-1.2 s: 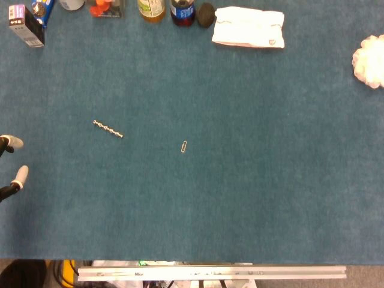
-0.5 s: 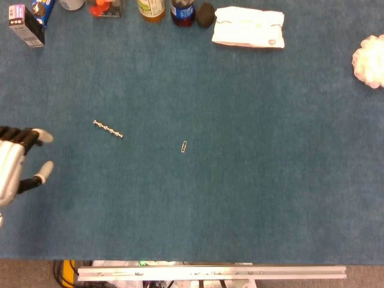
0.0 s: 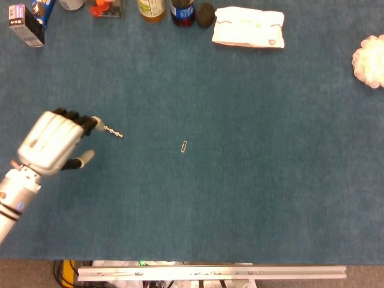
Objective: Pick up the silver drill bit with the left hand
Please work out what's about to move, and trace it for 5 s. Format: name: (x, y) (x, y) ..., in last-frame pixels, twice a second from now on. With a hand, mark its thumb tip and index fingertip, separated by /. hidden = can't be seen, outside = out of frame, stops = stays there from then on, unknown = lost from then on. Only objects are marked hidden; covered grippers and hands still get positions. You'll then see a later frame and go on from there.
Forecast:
silver five-fingered robot hand: (93, 151)/(103, 128) (112, 145)/(126, 124) (110, 136)/(119, 121) (107, 134)/(115, 121) (111, 136)/(118, 125) (115, 136)/(121, 127) (115, 137)/(119, 128) (114, 136)/(118, 128) (114, 136)/(117, 129) (115, 136)/(117, 130) (119, 137)/(120, 131)

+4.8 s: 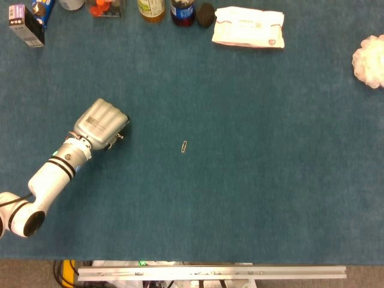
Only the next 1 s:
silver drill bit: (109, 130) (116, 133) (145, 140)
silver five-fingered robot hand: (116, 137)/(118, 131) (124, 138)/(124, 133) (154, 143)/(154, 138)

